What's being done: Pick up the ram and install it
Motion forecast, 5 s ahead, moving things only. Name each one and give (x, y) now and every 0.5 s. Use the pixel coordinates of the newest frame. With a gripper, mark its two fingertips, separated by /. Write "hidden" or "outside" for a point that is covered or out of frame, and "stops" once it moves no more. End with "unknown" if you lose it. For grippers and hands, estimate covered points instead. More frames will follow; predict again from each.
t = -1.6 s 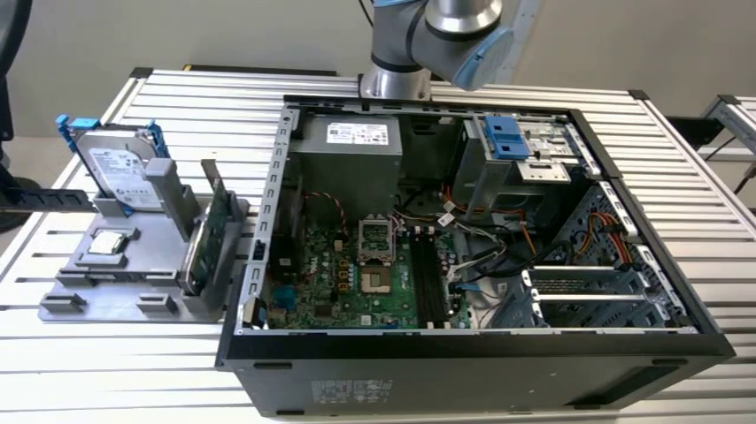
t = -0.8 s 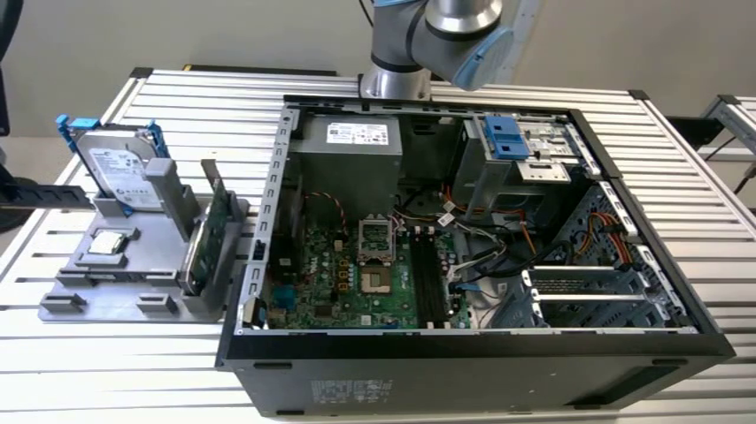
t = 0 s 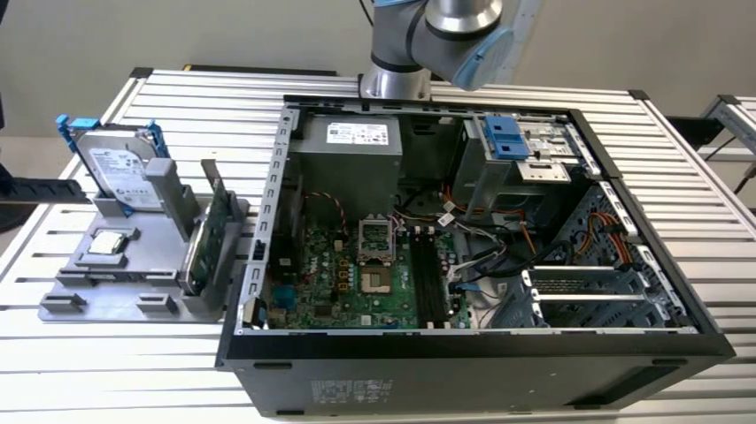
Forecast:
RAM stick: (1, 191) (1, 189) (1, 186) (1, 185) (1, 184) (2, 183) (6, 182) (20, 181) (34, 179) (48, 178) (61, 177)
gripper: outside outside outside outside outside outside (8, 185)/(8, 185) (23, 183)/(23, 183) (38, 182)/(38, 182) (52, 181)/(52, 181) (65, 180)/(65, 180)

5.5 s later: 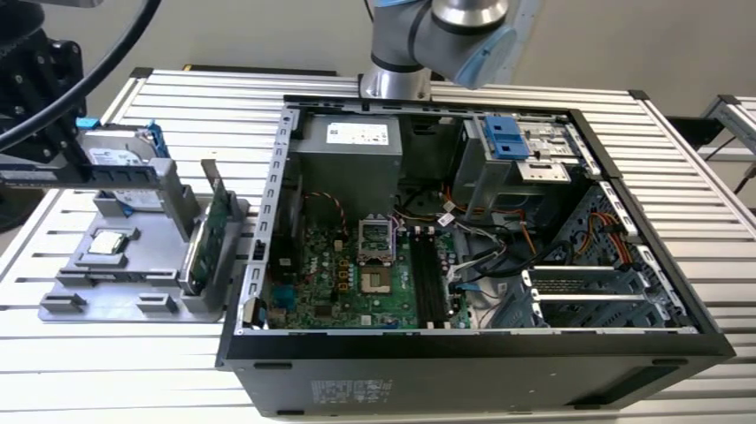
RAM stick: (74, 175) (87, 175) (99, 175) (111, 175) (124, 174) (134, 174) (143, 174) (151, 174) (159, 174) (166, 174) (173, 174)
gripper: (78, 179)/(78, 179) (91, 179)/(91, 179) (103, 178)/(103, 178) (115, 178)/(115, 178) (125, 178)/(125, 178) (135, 177)/(135, 177) (145, 177)/(145, 177) (153, 177)/(153, 177) (162, 177)/(162, 177) (170, 177)/(170, 177) (177, 177)/(177, 177)

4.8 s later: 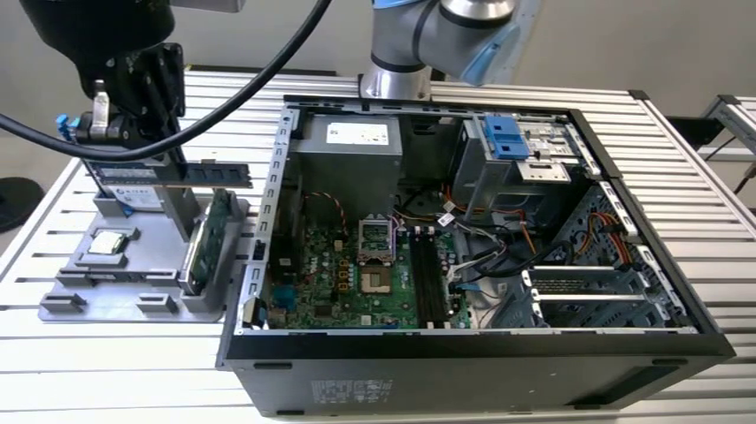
RAM stick: (170, 174) (178, 174) (185, 174) (193, 174) (198, 174) (203, 174) (209, 174) (214, 174) (220, 174) (226, 174) (233, 175)
gripper: (174, 177)/(174, 177) (182, 177)/(182, 177) (189, 177)/(189, 177) (196, 177)/(196, 177) (202, 177)/(202, 177) (208, 177)/(208, 177) (212, 177)/(212, 177) (217, 177)/(217, 177) (225, 177)/(225, 177) (232, 177)/(232, 177) (238, 177)/(238, 177)

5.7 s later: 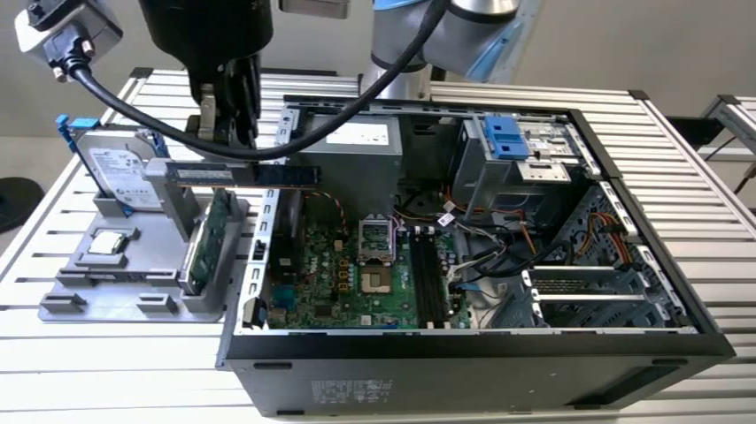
RAM stick: (243, 175) (251, 175) (259, 175) (267, 176) (276, 176) (285, 177) (291, 177) (299, 178) (308, 179) (316, 179) (323, 179)
gripper: (248, 178)/(248, 178) (254, 178)/(254, 178) (262, 178)/(262, 178) (271, 178)/(271, 178) (279, 178)/(279, 178) (287, 179)/(287, 179) (295, 180)/(295, 180) (303, 180)/(303, 180) (310, 181)/(310, 181) (318, 181)/(318, 181) (326, 182)/(326, 182)

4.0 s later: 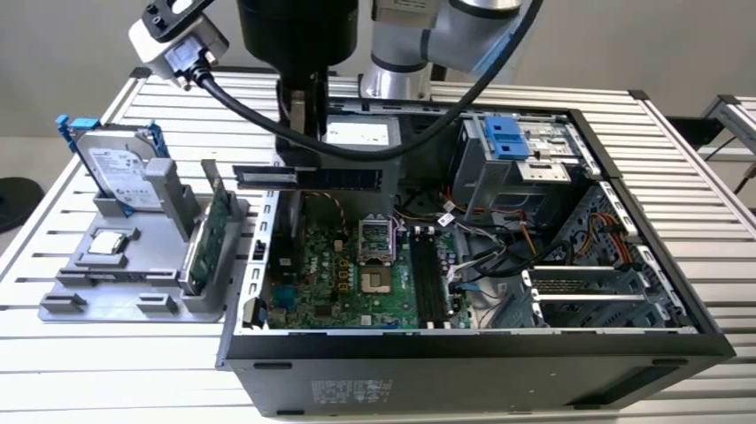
RAM stick: (308, 179) (316, 179) (323, 179) (329, 180) (337, 181) (345, 181) (352, 182) (359, 182) (366, 183) (372, 183) (380, 184)
gripper: (310, 181)/(310, 181) (318, 181)/(318, 181) (326, 182)/(326, 182) (334, 182)/(334, 182) (341, 183)/(341, 183) (348, 183)/(348, 183) (356, 183)/(356, 183) (363, 184)/(363, 184) (370, 184)/(370, 184) (377, 185)/(377, 185) (383, 185)/(383, 185)

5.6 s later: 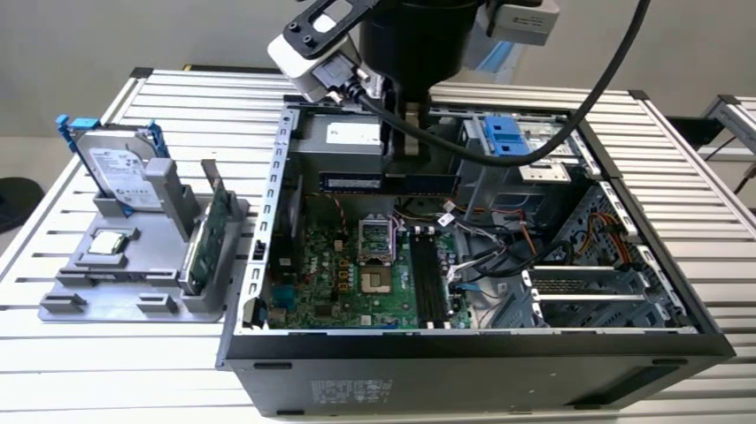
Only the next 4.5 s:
RAM stick: (389, 185) (395, 185) (401, 186) (408, 186) (416, 187) (422, 187) (428, 188) (435, 188) (442, 190) (448, 191)
gripper: (391, 186)/(391, 186) (397, 187)/(397, 187) (404, 187)/(404, 187) (411, 188)/(411, 188) (417, 188)/(417, 188) (424, 189)/(424, 189) (430, 189)/(430, 189) (437, 190)/(437, 190) (443, 191)/(443, 191) (449, 191)/(449, 191)

